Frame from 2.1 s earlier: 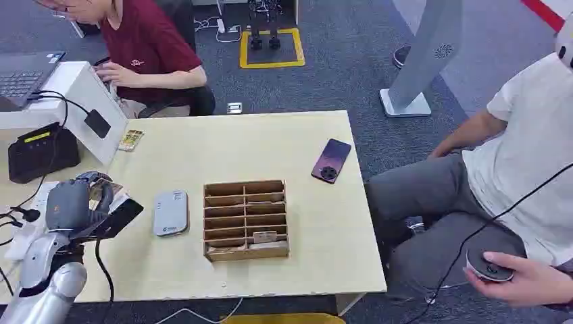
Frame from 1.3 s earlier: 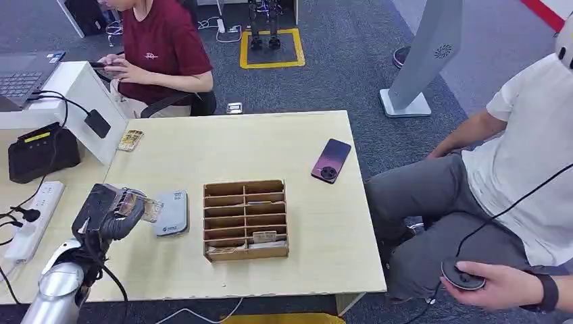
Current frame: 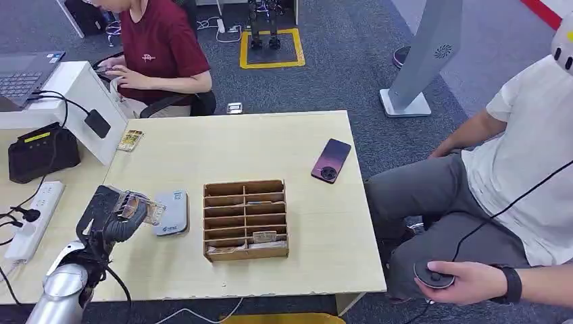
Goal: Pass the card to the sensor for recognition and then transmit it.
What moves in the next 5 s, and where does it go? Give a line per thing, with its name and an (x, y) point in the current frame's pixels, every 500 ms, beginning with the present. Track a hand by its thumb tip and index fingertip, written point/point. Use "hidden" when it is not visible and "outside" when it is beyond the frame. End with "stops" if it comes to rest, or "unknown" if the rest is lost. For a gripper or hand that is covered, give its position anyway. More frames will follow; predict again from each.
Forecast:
pale printed card: (147, 210) (147, 207) (148, 196) (152, 198) (153, 200) (153, 200) (158, 210) stops
VR controller: (440, 277) (440, 275) (440, 274) (432, 271) (427, 274) (426, 275) (426, 276) (424, 280) (423, 282) stops
left robot hand: (144, 203)/(136, 196) (145, 201)/(136, 194) (147, 191)/(138, 186) (150, 193)/(140, 187) (152, 195)/(143, 190) (152, 195)/(143, 190) (158, 207)/(149, 200) stops
operator's right-side hand: (428, 265)/(415, 279) (428, 265)/(416, 279) (428, 263)/(415, 278) (420, 259)/(410, 276) (414, 263)/(406, 280) (413, 264)/(406, 281) (412, 266)/(405, 283) (411, 270)/(405, 286) (410, 271)/(404, 288) stops

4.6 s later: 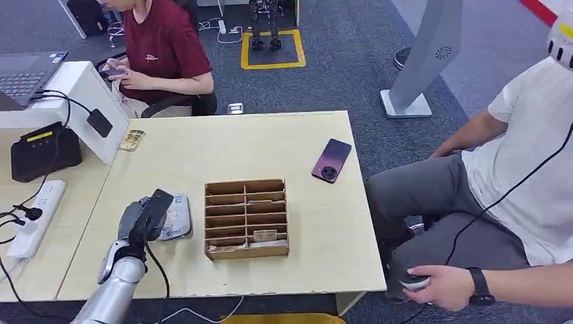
pale printed card: (159, 215) (157, 214) (151, 214) (147, 216) (153, 216) (146, 183) (113, 113) (99, 83) (117, 96) (128, 114) (129, 128)
VR controller: (421, 281) (420, 283) (419, 283) (422, 273) (450, 243) (468, 206) (437, 184) (409, 181) (426, 179) (452, 179) hidden
dark smartphone: (113, 73) (110, 73) (108, 71) (109, 71) (111, 77) (115, 85) (120, 91) (122, 93) (122, 93) (117, 90) (107, 79)
left robot hand: (159, 209)/(149, 201) (157, 209)/(148, 201) (152, 211)/(142, 204) (151, 214)/(141, 207) (157, 213)/(149, 207) (147, 177)/(136, 172) (112, 108)/(95, 100) (102, 80)/(87, 69) (117, 96)/(104, 64) (129, 121)/(123, 62) (150, 174)/(153, 114)
operator's right-side hand: (407, 271)/(403, 290) (406, 273)/(402, 291) (405, 272)/(400, 290) (408, 260)/(401, 278) (441, 229)/(422, 243) (462, 188)/(434, 202) (431, 166)/(410, 180) (408, 169)/(385, 174) (424, 165)/(400, 169) (498, 162)/(477, 167) (568, 169)/(549, 175)
recipient's right-side hand: (117, 68)/(108, 78) (118, 69)/(110, 75) (118, 69)/(110, 75) (119, 69)/(111, 75) (120, 70)/(111, 77) (136, 88)/(129, 94) (152, 93)/(147, 98) (133, 71)/(129, 75) (126, 87)/(122, 94) (138, 103)/(132, 113) (136, 118)/(133, 128)
recipient's left-side hand: (108, 63)/(103, 71) (107, 61)/(103, 69) (107, 62)/(103, 69) (106, 63)/(103, 69) (104, 68)/(103, 75) (104, 76)/(104, 84) (108, 83)/(108, 91) (112, 85)/(112, 93) (113, 84)/(112, 93) (108, 80)/(107, 89) (96, 70)/(98, 79)

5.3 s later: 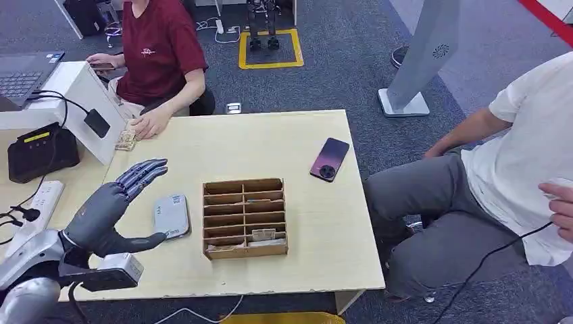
golden printed card: (226, 249) (226, 249) (226, 249) (226, 249) (226, 249) (226, 249) (226, 249) (226, 249) (226, 249) (224, 250) (201, 218)
VR controller: (567, 193) (524, 205) (516, 210) (529, 208) (517, 209) (511, 209) (505, 211) (498, 212) (494, 214) (494, 216) (498, 215)
dark smartphone: (100, 66) (90, 60) (93, 60) (107, 71) (104, 70) (106, 63) stops
left robot hand: (166, 236)/(167, 169) (194, 265)/(205, 209) (204, 259)/(216, 206) (200, 266)/(214, 211) (199, 277)/(215, 222) (202, 277)/(219, 225) (206, 277)/(222, 224) (211, 277)/(225, 224) (213, 274)/(227, 223) (215, 265)/(224, 233) (189, 221)/(193, 213)
operator's right-side hand: (562, 181)/(539, 186) (519, 195)/(494, 199) (513, 201)/(489, 205) (526, 197)/(503, 200) (514, 200)/(491, 203) (509, 200)/(486, 203) (501, 201)/(479, 205) (494, 203)/(472, 206) (492, 205)/(469, 210) (495, 207)/(470, 212) (505, 204)/(474, 212)
recipient's right-side hand: (132, 123)/(131, 132) (137, 114)/(136, 135) (137, 111)/(134, 134) (134, 115)/(133, 131) (114, 63)/(108, 70) (120, 58)/(114, 64) (122, 72)/(117, 77) (124, 85)/(120, 90) (132, 118)/(128, 130) (134, 125)/(128, 140) (133, 126)/(124, 139)

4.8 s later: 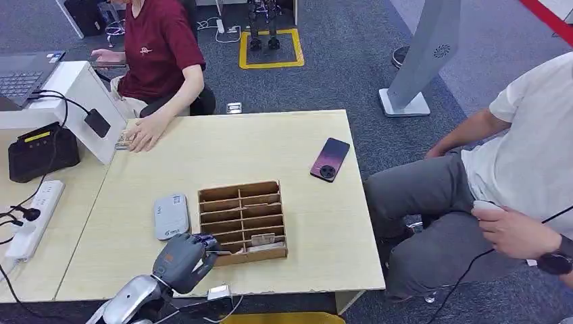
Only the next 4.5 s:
pale printed card: (126, 139) (126, 139) (126, 139) (126, 139) hidden hidden hidden hidden (112, 147) (121, 143)
golden printed card: (222, 252) (170, 166) (118, 80) (66, 13) (94, 62) (117, 102) (124, 110) (129, 126) (117, 138) (122, 137)
VR controller: (495, 216) (502, 213) (510, 211) (477, 218) (450, 221) (428, 224) (436, 228) hidden hidden hidden
dark smartphone: (107, 64) (107, 65) (107, 66) (108, 70) (109, 77) (109, 80) (102, 66) (90, 56) (80, 61) (96, 62)
left robot hand: (214, 256)/(218, 248) (152, 168)/(156, 159) (91, 80)/(94, 71) (31, 9)/(36, 0) (76, 60)/(75, 49) (113, 103)/(108, 90) (120, 110)/(114, 96) (127, 115)/(118, 91) (28, 167)/(23, 157) outside
operator's right-side hand: (500, 207)/(472, 212) (512, 201)/(477, 211) (523, 195)/(483, 210) (492, 199)/(450, 218) (456, 203)/(425, 223) (428, 207)/(405, 227) (436, 210)/(412, 230) (508, 263)/(485, 278) outside outside
operator's left-side hand: (431, 156)/(424, 159) (431, 155)/(424, 159) (431, 155)/(424, 159) (431, 155)/(424, 158) (431, 155)/(424, 158) (432, 155)/(425, 158) (432, 155)/(425, 158) (432, 155)/(425, 158) (428, 150)/(415, 152) (432, 154)/(415, 157)
recipient's right-side hand: (133, 126)/(124, 139) (133, 127)/(124, 139) (132, 127)/(123, 139) (132, 128)/(124, 139) (119, 104)/(119, 115) (114, 89)/(118, 99) (133, 105)/(129, 116) (136, 117)/(132, 128) (118, 126)/(117, 138) (124, 125)/(119, 138)
recipient's left-side hand: (92, 54)/(95, 65) (92, 54)/(95, 66) (92, 55)/(96, 66) (92, 60)/(97, 70) (97, 70)/(101, 79) (99, 75)/(102, 83) (91, 57)/(95, 68) (88, 47)/(91, 60) (74, 51)/(78, 65) (84, 56)/(88, 67)

